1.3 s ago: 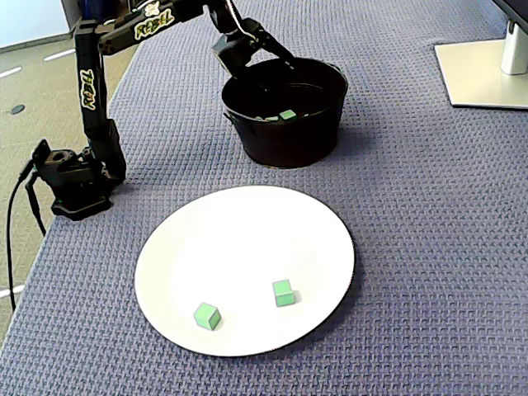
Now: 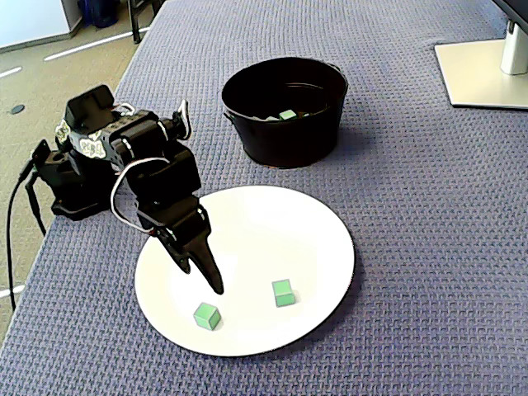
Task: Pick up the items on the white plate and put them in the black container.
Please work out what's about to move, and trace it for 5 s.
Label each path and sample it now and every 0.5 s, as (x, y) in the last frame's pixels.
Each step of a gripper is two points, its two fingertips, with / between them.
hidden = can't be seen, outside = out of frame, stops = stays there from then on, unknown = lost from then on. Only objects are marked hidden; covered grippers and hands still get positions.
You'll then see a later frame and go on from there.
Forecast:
green cube: (207, 316) (207, 316) (206, 316) (214, 269) (237, 150) (260, 31) (278, 84) (285, 107) stops
black robot gripper: (187, 272)/(220, 293) (178, 294)/(215, 311) (177, 305)/(212, 321) (191, 266)/(221, 275) (224, 154)/(246, 150) (257, 43)/(271, 25) (272, 93)/(284, 77) (276, 67)/(299, 38) (224, 83)/(256, 26) (207, 265)/(249, 248) (236, 276)/(286, 254)

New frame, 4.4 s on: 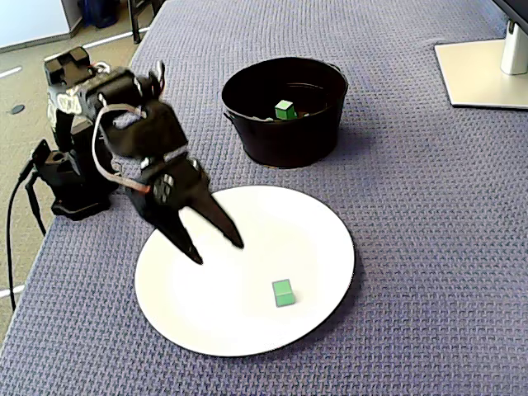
green cube: (283, 293) (283, 293) (283, 293) (283, 293) (278, 294) (267, 293) (260, 260) (259, 191) (258, 122) hidden hidden
black robot gripper: (201, 263)/(242, 247) (230, 274)/(278, 253) (249, 291)/(301, 267) (253, 311)/(301, 287) (255, 313)/(294, 295) (255, 308)/(282, 297) (253, 273)/(273, 264) (252, 202)/(269, 191) (251, 131)/(266, 117) (231, 114)/(244, 99) (198, 132)/(210, 118)

